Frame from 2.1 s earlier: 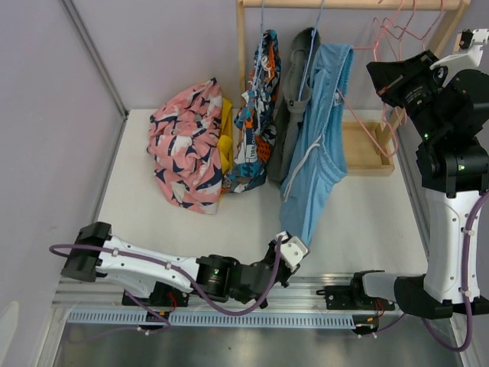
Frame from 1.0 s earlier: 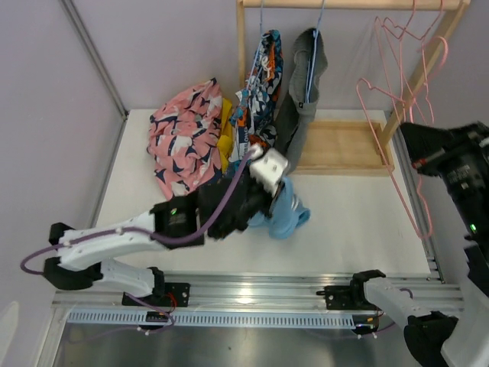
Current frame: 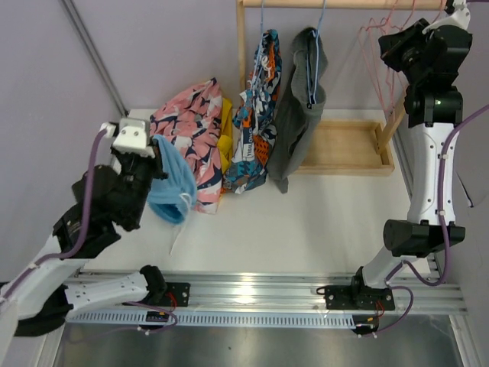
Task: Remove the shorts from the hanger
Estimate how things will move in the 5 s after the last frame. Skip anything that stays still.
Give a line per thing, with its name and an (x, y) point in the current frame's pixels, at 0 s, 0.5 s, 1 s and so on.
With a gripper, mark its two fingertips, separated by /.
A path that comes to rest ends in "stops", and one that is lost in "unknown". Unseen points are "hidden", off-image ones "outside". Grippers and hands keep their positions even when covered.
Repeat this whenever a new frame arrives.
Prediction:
light blue shorts: (170, 180) (186, 146) (190, 131) (191, 144) stops
grey shorts: (299, 110) (299, 110) (299, 110) (299, 110) (298, 110) (295, 110) (295, 100) (295, 121) (291, 134) (292, 139) (292, 142)
pink wire hanger: (378, 67) (379, 72) (372, 62) (376, 64) (365, 61) (365, 60) (374, 61) (373, 61) (376, 61) stops
blue wire hanger: (314, 57) (314, 57) (314, 57) (314, 57) (314, 56) (310, 55) (309, 45) (299, 71) (318, 85) (354, 91) (363, 94)
robot's left gripper: (160, 135)/(160, 135) (153, 28)/(153, 28) (163, 60)/(192, 59) (153, 95)/(185, 93) (146, 115)/(178, 115) (149, 122)/(180, 122) (187, 127)/(215, 138) (258, 152)/(274, 179) (275, 174)/(295, 197) (296, 163)/(319, 182) (296, 144)/(318, 151)
robot's right gripper: (383, 39)/(383, 39) (378, 58)/(389, 67) (371, 76)/(393, 90) (324, 59)/(345, 67) (309, 59)/(327, 67) (306, 62)/(306, 62) (308, 45)/(308, 45) (298, 61)/(298, 61) (320, 79)/(320, 79) (361, 86)/(361, 86) (365, 93)/(365, 93)

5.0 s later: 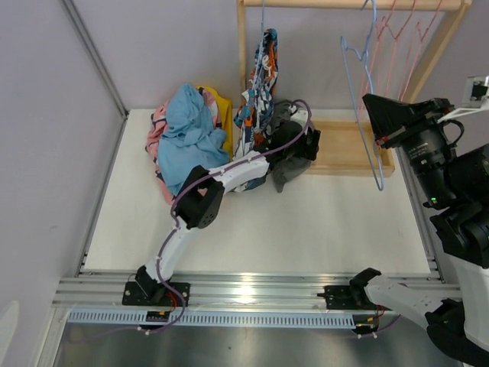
grey shorts: (292, 142) (292, 144) (302, 156) (224, 186) (161, 123) (179, 123) (183, 128) stops
orange and teal patterned shorts: (254, 121) (254, 119) (257, 126) (275, 127) (266, 134) stops
blue wire hanger: (364, 95) (366, 101) (364, 96) (353, 98) (352, 91) (354, 84) (356, 68) (354, 67) (348, 62) (351, 65) (348, 66)
robot's left gripper: (296, 143)/(318, 150) (293, 157)/(293, 157) (310, 154)/(310, 154) (209, 80)/(209, 80) (139, 51)/(139, 51) (164, 68)/(191, 64) (144, 103)/(175, 100) (152, 119)/(182, 119) (157, 126)/(187, 128) (160, 129)/(189, 133) (162, 140)/(190, 145)
robot's right gripper: (367, 94)/(367, 94) (369, 100)/(369, 100) (366, 95)/(366, 95) (353, 96)/(353, 96) (351, 88)/(351, 88) (350, 84)/(350, 84) (351, 60)/(351, 60) (355, 59)/(357, 60) (372, 46)/(397, 59) (266, 46)/(292, 51) (230, 70)/(255, 73)

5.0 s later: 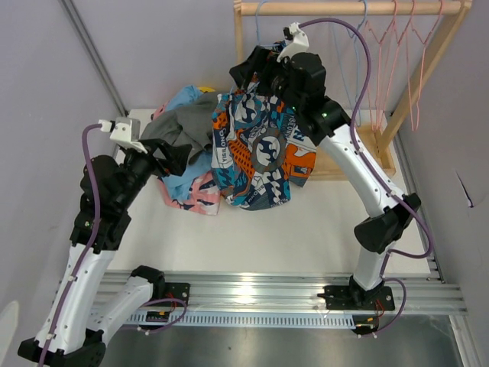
orange and teal patterned shorts: (265, 134) (265, 134) (275, 111) (271, 115) (279, 121) (280, 126) (279, 138) (258, 135) (230, 111) (189, 158) (192, 147)
blue wire hanger: (258, 60) (258, 60) (252, 52) (273, 51) (286, 67) (281, 75) (282, 76) (295, 85) (337, 126) (335, 112) (320, 79)
robot's left gripper: (162, 139)/(190, 144) (161, 145)/(189, 151) (168, 151)/(194, 159) (203, 160)/(224, 176) (270, 175)/(287, 199) (289, 166)/(306, 188) (294, 201)/(294, 201) (273, 215)/(273, 215) (199, 58)/(199, 58) (165, 73)/(165, 73) (162, 62)/(188, 57)
robot's right gripper: (233, 70)/(258, 74) (221, 75)/(242, 78) (232, 81)/(232, 81) (258, 71)/(258, 71) (273, 83)/(273, 83) (267, 93)/(267, 93) (272, 92)/(272, 92) (288, 83)/(288, 83) (329, 146)/(329, 146) (329, 131)/(329, 131) (314, 90)/(314, 90)

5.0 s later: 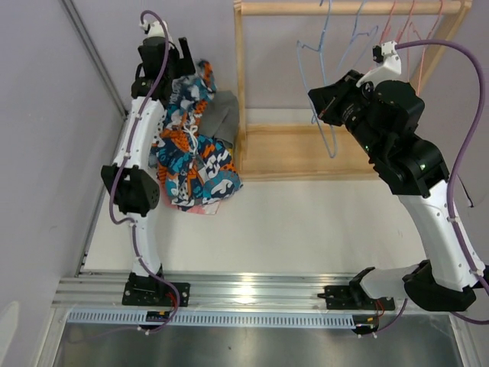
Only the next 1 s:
blue wire hanger: (319, 78) (323, 67) (318, 65)
robot's left gripper: (163, 66)/(189, 61) (178, 105)/(207, 103) (171, 133)/(202, 135)
robot's right gripper: (313, 91)/(313, 91) (318, 74)/(318, 74) (311, 67)/(311, 67)

